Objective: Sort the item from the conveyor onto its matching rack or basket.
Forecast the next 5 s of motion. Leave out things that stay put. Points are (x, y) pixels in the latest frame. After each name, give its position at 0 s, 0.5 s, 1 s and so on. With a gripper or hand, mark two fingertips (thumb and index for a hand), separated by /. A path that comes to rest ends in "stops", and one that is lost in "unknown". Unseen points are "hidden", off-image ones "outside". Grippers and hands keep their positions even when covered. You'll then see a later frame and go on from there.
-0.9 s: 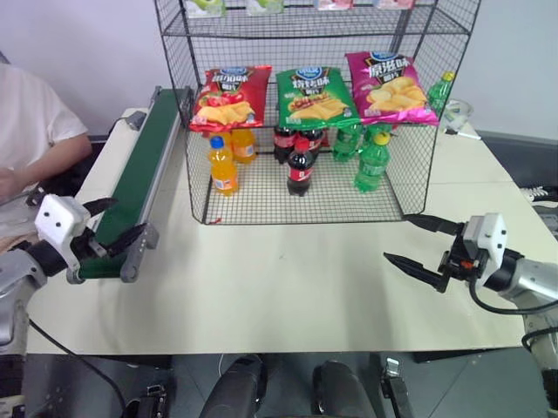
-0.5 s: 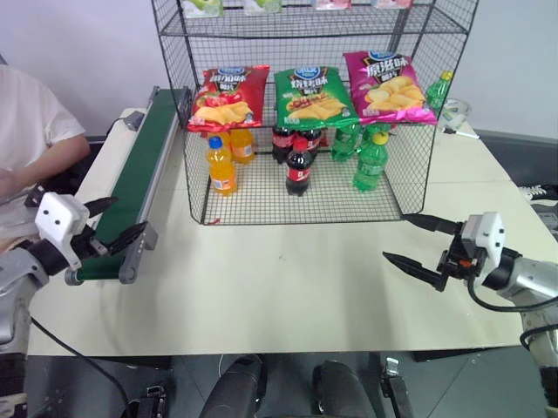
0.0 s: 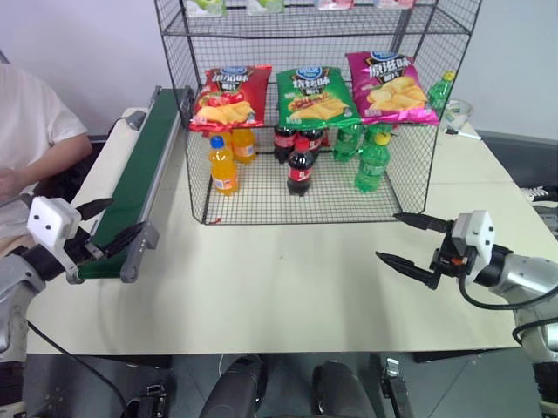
red chip bag: (229, 98) (229, 98) (229, 98) (229, 89) (96, 75) (140, 66) (160, 99) (153, 114) (143, 132) (135, 150) (124, 174)
left gripper: (113, 200)/(145, 223) (114, 202)/(146, 225) (115, 201)/(146, 225) (117, 202)/(148, 225) (117, 208)/(148, 231) (117, 210)/(148, 233) (119, 217)/(150, 241) (108, 226)/(143, 247) (91, 230)/(126, 257) (61, 261)/(92, 286) (59, 264)/(87, 288)
right gripper: (393, 215)/(375, 253) (392, 213)/(375, 251) (391, 211)/(373, 248) (391, 211)/(372, 247) (387, 209)/(369, 245) (363, 221)/(353, 260) (351, 213)/(340, 253) (316, 225)/(316, 267) (310, 222)/(307, 264) (306, 224)/(303, 265) (305, 224)/(301, 266)
hand on the right: (17, 172)/(16, 187) (14, 174)/(13, 190) (66, 104)/(91, 116) (186, 92)/(196, 110) (69, 31)/(74, 44) (125, 55)/(129, 66) (157, 102)/(161, 110) (12, 175)/(7, 193) (14, 172)/(15, 184) (13, 173)/(13, 186) (10, 173)/(9, 186)
hand on the left: (3, 178)/(3, 197) (3, 180)/(3, 199) (3, 191)/(14, 201) (11, 191)/(23, 205) (6, 192)/(15, 211) (2, 195)/(8, 217) (1, 188)/(3, 215) (1, 185)/(2, 211) (2, 181)/(2, 201) stops

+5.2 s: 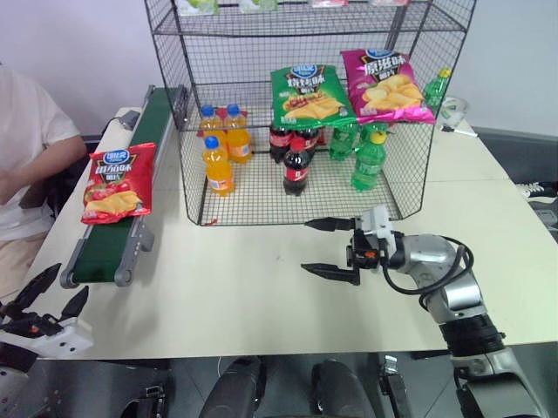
red chip bag: (119, 184) (107, 211) (95, 241) (82, 244) (72, 228) (137, 158) (206, 95) (210, 97) stops
left gripper: (61, 263)/(88, 286) (65, 260)/(92, 284) (67, 254)/(94, 282) (68, 244)/(88, 266) (71, 227)/(79, 240) (134, 156)/(137, 168) (201, 90)/(203, 101) (211, 91)/(213, 103) (217, 95)/(221, 108) (210, 91)/(229, 110) (204, 96)/(228, 121)
right gripper: (304, 224)/(301, 266) (304, 226)/(300, 267) (303, 228)/(300, 270) (309, 217)/(303, 259) (320, 200)/(308, 240) (347, 177)/(321, 212) (370, 156)/(333, 186) (369, 155)/(331, 185) (367, 154)/(330, 184) (362, 156)/(326, 186) (358, 157)/(323, 187)

